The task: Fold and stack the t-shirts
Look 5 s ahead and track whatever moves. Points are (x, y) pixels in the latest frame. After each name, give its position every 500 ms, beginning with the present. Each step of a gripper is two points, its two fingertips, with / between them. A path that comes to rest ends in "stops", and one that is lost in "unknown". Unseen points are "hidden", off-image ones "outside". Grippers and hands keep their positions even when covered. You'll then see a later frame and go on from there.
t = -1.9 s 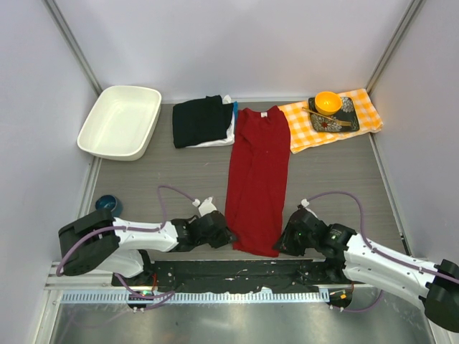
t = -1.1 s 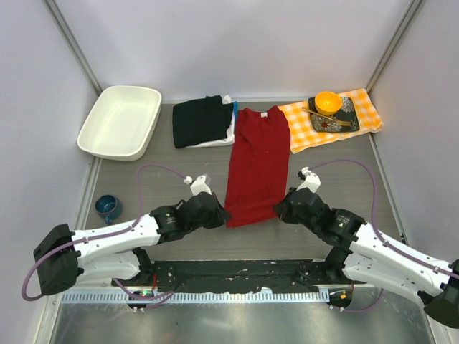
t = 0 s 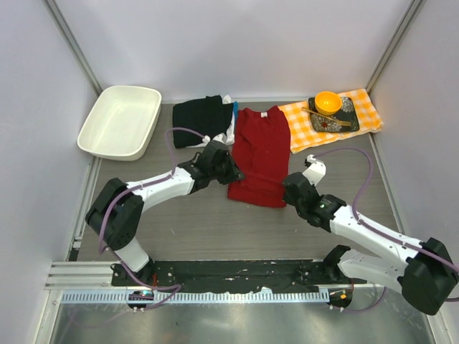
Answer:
red t-shirt: (260, 158) (260, 156) (260, 154) (260, 153) (260, 153) (260, 153) (259, 157) (258, 176) (255, 190) stops
robot's left gripper: (243, 176)/(243, 176) (242, 170)/(242, 170) (244, 160)/(244, 160) (225, 133)/(239, 120) (240, 169)/(257, 161) (239, 177)/(255, 169) (241, 186)/(257, 181) (240, 216)/(257, 213) (234, 236)/(252, 233) (219, 237)/(240, 233) (222, 243)/(239, 238)
robot's right gripper: (288, 190)/(288, 190) (287, 178)/(287, 178) (286, 169)/(287, 169) (280, 137)/(297, 150) (268, 151)/(287, 160) (261, 170)/(279, 178) (259, 183)/(277, 189) (260, 205)/(279, 209) (263, 218)/(283, 222) (275, 208)/(297, 213) (280, 219)/(302, 224)

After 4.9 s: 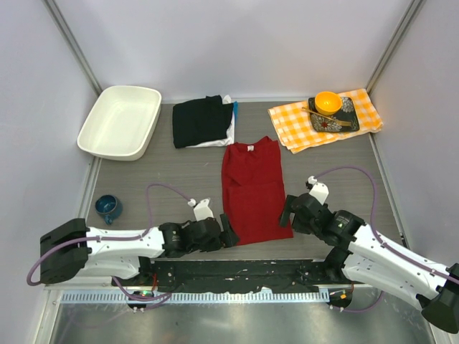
red t-shirt: (255, 192) (255, 192) (254, 192) (254, 193) (253, 193) (253, 193) (253, 191) (251, 183) (250, 171) (252, 166) (252, 161)
robot's left gripper: (219, 243)/(238, 239) (230, 243)/(237, 241) (233, 242)/(233, 242) (230, 242)/(231, 242) (230, 242)/(231, 242) (230, 241)/(230, 241) (229, 244)/(229, 244) (233, 215)/(233, 215) (223, 177)/(223, 177) (232, 154)/(232, 154) (226, 139)/(229, 137)
robot's right gripper: (280, 219)/(302, 224) (280, 222)/(302, 227) (278, 225)/(300, 230) (282, 233)/(296, 237) (283, 237)/(291, 239) (284, 236)/(284, 236) (285, 235)/(285, 235) (278, 209)/(278, 209) (273, 169)/(273, 169) (281, 152)/(281, 152) (273, 138)/(274, 139)

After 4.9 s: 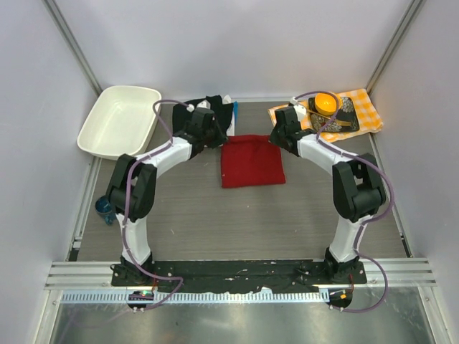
red t-shirt: (252, 161) (252, 161) (252, 161) (252, 161) (252, 161) (252, 161) (252, 161) (252, 161) (255, 169) (256, 173) (255, 176)
robot's left gripper: (227, 139)/(228, 139) (212, 146)/(232, 137) (190, 180)/(212, 172) (174, 187)/(194, 176) (176, 184)/(196, 173) (174, 183)/(194, 172) (174, 183)/(193, 172) (175, 182)/(194, 171) (188, 187)/(202, 174) (210, 197)/(218, 182) (224, 196)/(227, 181)
robot's right gripper: (274, 139)/(274, 139) (259, 133)/(281, 136) (239, 184)/(256, 167) (245, 204)/(253, 185) (244, 199)/(249, 183) (249, 185)/(258, 170) (250, 183)/(253, 178) (251, 182)/(252, 182) (253, 191)/(253, 191) (256, 189)/(256, 189) (255, 193)/(255, 193)

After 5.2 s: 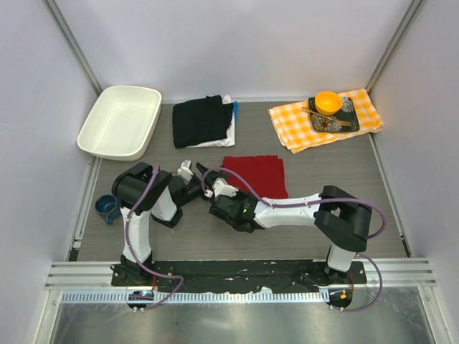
red t-shirt: (255, 178) (255, 181) (254, 182) (254, 184) (256, 186) (258, 188) (259, 179) (260, 155) (256, 135) (234, 122) (221, 109)
robot's left gripper: (227, 190)/(229, 176) (233, 186)/(235, 172) (234, 199)/(238, 186) (238, 203)/(244, 190) (244, 197)/(249, 185) (246, 197)/(246, 195) (248, 185)/(249, 184) (257, 151)/(258, 150) (250, 134)/(251, 134) (230, 118)/(231, 118) (220, 111)/(222, 110)
robot's right gripper: (254, 195)/(254, 194) (252, 199)/(252, 198) (253, 198)/(253, 198) (253, 199)/(254, 198) (254, 201)/(254, 200) (255, 206)/(257, 203) (255, 198)/(275, 184) (260, 191)/(285, 183) (259, 197)/(284, 189) (254, 199)/(279, 191) (250, 202)/(275, 193)

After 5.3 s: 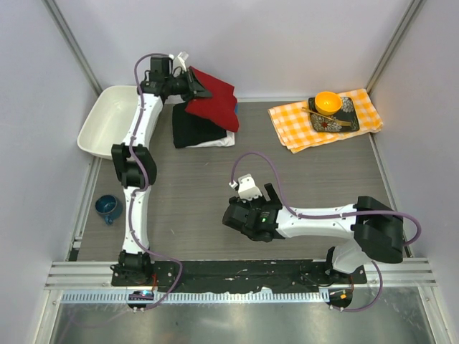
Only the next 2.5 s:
red t-shirt: (213, 100) (211, 108) (204, 116) (200, 120) stops
robot's left gripper: (212, 96)/(213, 96) (205, 106)/(206, 105) (187, 125)/(198, 118) (163, 129)/(178, 119) (140, 110)/(161, 97) (168, 142)/(194, 136)
robot's right gripper: (250, 204)/(273, 195) (249, 205)/(273, 196) (249, 206)/(272, 197) (250, 205)/(274, 196) (253, 196)/(278, 189) (252, 162)/(278, 159)

